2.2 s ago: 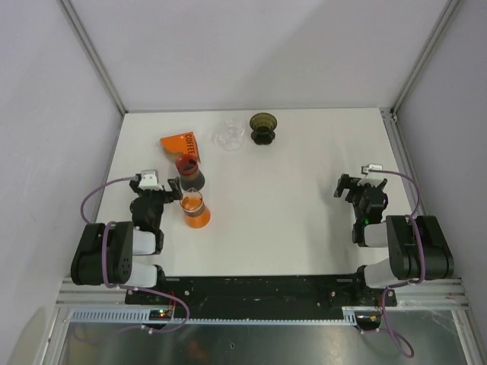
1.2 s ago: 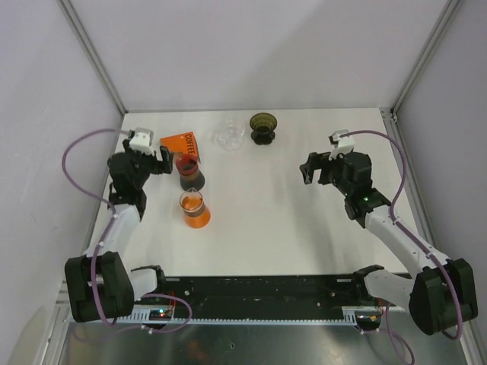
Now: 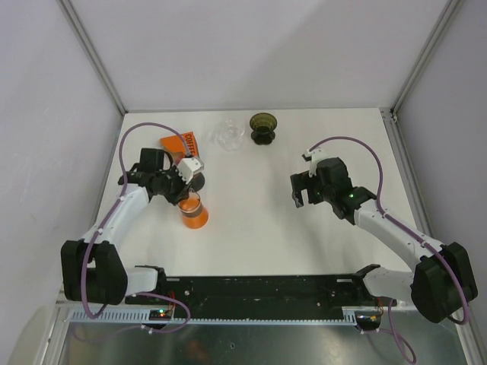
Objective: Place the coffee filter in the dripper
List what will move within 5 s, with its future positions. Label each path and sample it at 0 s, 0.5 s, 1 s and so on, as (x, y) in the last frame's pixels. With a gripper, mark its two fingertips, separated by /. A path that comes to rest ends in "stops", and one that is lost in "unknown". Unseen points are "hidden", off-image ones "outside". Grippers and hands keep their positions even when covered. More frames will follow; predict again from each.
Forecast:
orange glass carafe: (193, 211) (218, 196) (233, 188) (239, 185) (241, 183) (245, 188) (254, 192) (257, 194) stops
robot's left gripper: (188, 195)/(189, 197) (207, 185)/(207, 185) (225, 179)/(225, 179) (226, 176)/(226, 176) (228, 171)/(228, 171) (231, 174)/(236, 174) (220, 165)/(233, 167) (187, 146)/(202, 149) (163, 144)/(180, 147) (154, 145)/(172, 146) (152, 147)/(169, 149)
robot's right gripper: (293, 196)/(317, 187) (282, 191)/(306, 184) (247, 165)/(266, 163) (235, 166)/(251, 164) (242, 165)/(245, 165) (257, 174)/(257, 174) (258, 176)/(259, 176) (259, 177)/(259, 177) (259, 182)/(262, 177) (266, 145)/(280, 136) (271, 139)/(286, 132)

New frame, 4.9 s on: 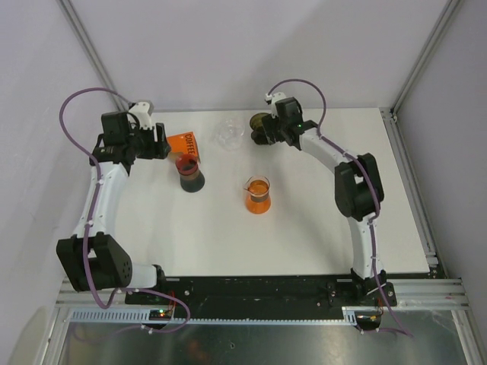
dark green dripper: (263, 128) (263, 126) (260, 126) (253, 130) (250, 170) (255, 177) stops
robot's left gripper: (152, 147)/(169, 148) (152, 149)/(170, 150) (152, 149)/(169, 150) (151, 152)/(169, 154) (151, 157)/(169, 159) (150, 157)/(168, 159) (149, 157)/(167, 159) (149, 158)/(167, 159) (146, 161)/(161, 160) (160, 163)/(166, 160) (166, 160)/(169, 156)
robot's right gripper: (270, 137)/(287, 130) (271, 136)/(276, 133) (277, 136)/(278, 136) (271, 139)/(272, 137) (269, 177)/(270, 175) (275, 180)/(275, 178) (279, 182)/(279, 179) (275, 184)/(275, 179) (276, 186)/(277, 170) (279, 167)/(292, 142) (286, 170)/(304, 149)

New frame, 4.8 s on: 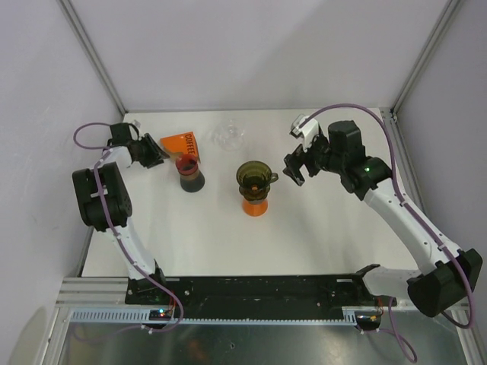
brown paper coffee filter: (180, 151) (180, 151) (180, 151) (179, 152) (173, 157) (167, 162) (161, 166) (155, 163) (152, 159) (159, 146) (193, 147)
brown paper coffee filter: (180, 151) (180, 151) (180, 151) (179, 152) (173, 157) (167, 162) (161, 166) (155, 163) (152, 159) (159, 146) (193, 147)
robot's left gripper: (164, 160)/(168, 157) (169, 161)/(173, 157) (171, 159)/(173, 156) (171, 158)/(171, 158) (163, 157)/(163, 157) (158, 166)/(158, 166) (153, 169)/(153, 169) (148, 165)/(148, 165) (144, 159)/(144, 159) (149, 146)/(149, 146) (180, 146)/(180, 146)
robot's right gripper: (284, 170)/(301, 149) (287, 167)/(306, 146) (285, 169)/(303, 147) (284, 170)/(302, 147) (281, 172)/(298, 149) (281, 176)/(298, 152) (275, 180)/(291, 155) (271, 182)/(287, 157) (245, 191)/(260, 163) (215, 197)/(230, 167) (216, 174)/(233, 151)

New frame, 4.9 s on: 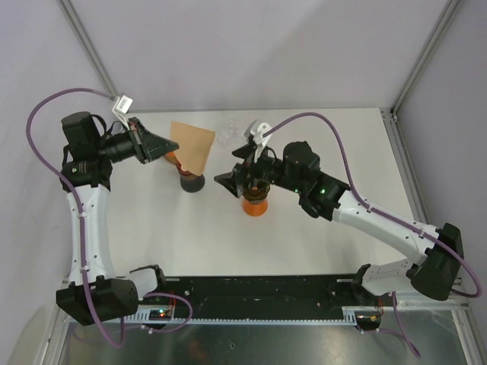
brown paper coffee filter: (192, 147) (201, 150) (210, 147) (229, 136) (236, 141) (226, 154) (222, 161) (221, 162) (231, 157) (247, 149) (233, 152)
brown paper coffee filter: (192, 147) (201, 150) (210, 147) (229, 136) (236, 141) (226, 154) (222, 161) (221, 162) (231, 157) (247, 149) (233, 152)
robot's left gripper: (178, 145)/(178, 145) (189, 151)/(189, 151) (185, 145)/(189, 148) (185, 139)/(199, 148) (186, 152)/(198, 169) (205, 183)/(207, 195) (208, 188)/(209, 193) (210, 187)/(210, 187) (212, 186)/(212, 186) (193, 164)/(201, 191) (199, 194)/(198, 206)
robot's right gripper: (215, 177)/(232, 153) (210, 163)/(222, 148) (215, 154)/(215, 154) (237, 139)/(237, 139) (232, 155)/(232, 155) (237, 165)/(237, 165) (233, 170)/(233, 170) (232, 172)/(232, 172) (238, 167)/(238, 167) (255, 157)/(255, 157) (240, 161)/(240, 161)

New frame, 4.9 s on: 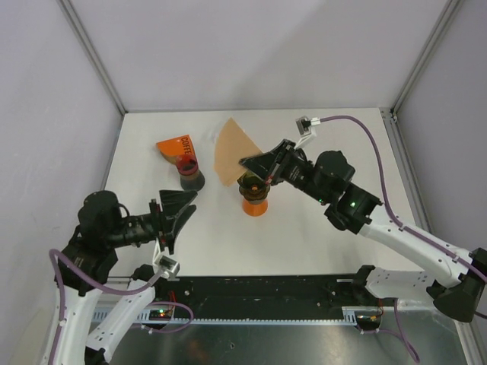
brown paper coffee filter: (235, 151) (213, 156) (206, 157) (206, 157) (204, 158) (205, 157) (205, 158) (206, 160) (229, 162) (252, 164) (264, 167)
brown paper coffee filter: (235, 151) (213, 156) (206, 157) (206, 157) (204, 158) (205, 157) (205, 158) (205, 160) (228, 162) (248, 166) (257, 172)
robot's left gripper: (198, 194)/(197, 207) (199, 190)/(198, 196) (199, 185)/(198, 189) (199, 184)/(198, 187) (198, 183)/(197, 185) (196, 183)/(196, 187) (197, 183)/(197, 186) (199, 179)/(199, 181) (216, 173)/(216, 173) (247, 179)/(247, 179) (258, 178)/(258, 178)
robot's right gripper: (241, 160)/(241, 160) (220, 164)/(220, 164) (214, 164)/(214, 164) (214, 165)/(214, 165) (213, 165)/(213, 165) (214, 164)/(214, 164) (214, 164)/(214, 164) (210, 168)/(210, 168) (223, 159)/(223, 159) (257, 167)/(258, 167) (273, 171)/(274, 172)

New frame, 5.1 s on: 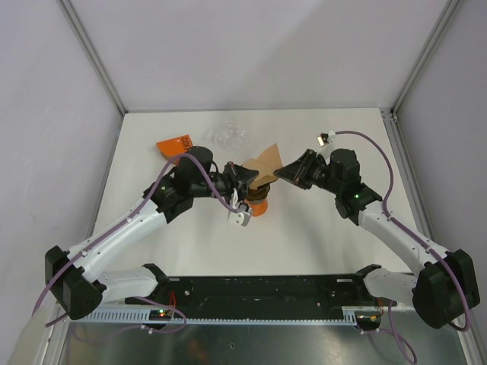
brown paper coffee filter: (266, 167) (268, 166) (269, 164) (268, 158) (271, 155) (274, 155) (282, 152) (289, 149) (292, 149) stops
brown paper coffee filter: (258, 173) (254, 166) (221, 132) (182, 115) (159, 141) (151, 160) (144, 159) (147, 152) (160, 149) (170, 148) (172, 152)
robot's left gripper: (259, 175)/(259, 175) (255, 166)/(255, 166) (227, 134)/(227, 134) (190, 117)/(190, 117) (165, 140)/(165, 140) (149, 164)/(149, 164) (155, 162)/(155, 162) (158, 143)/(158, 143) (167, 134)/(167, 134) (171, 143)/(171, 143) (175, 147)/(175, 147)
robot's right gripper: (276, 172)/(276, 172) (280, 169)/(281, 170) (281, 167)/(281, 167) (281, 161)/(281, 161) (284, 160)/(284, 160) (286, 161)/(286, 161) (298, 156)/(298, 156) (303, 154)/(303, 154) (306, 153)/(306, 153) stops

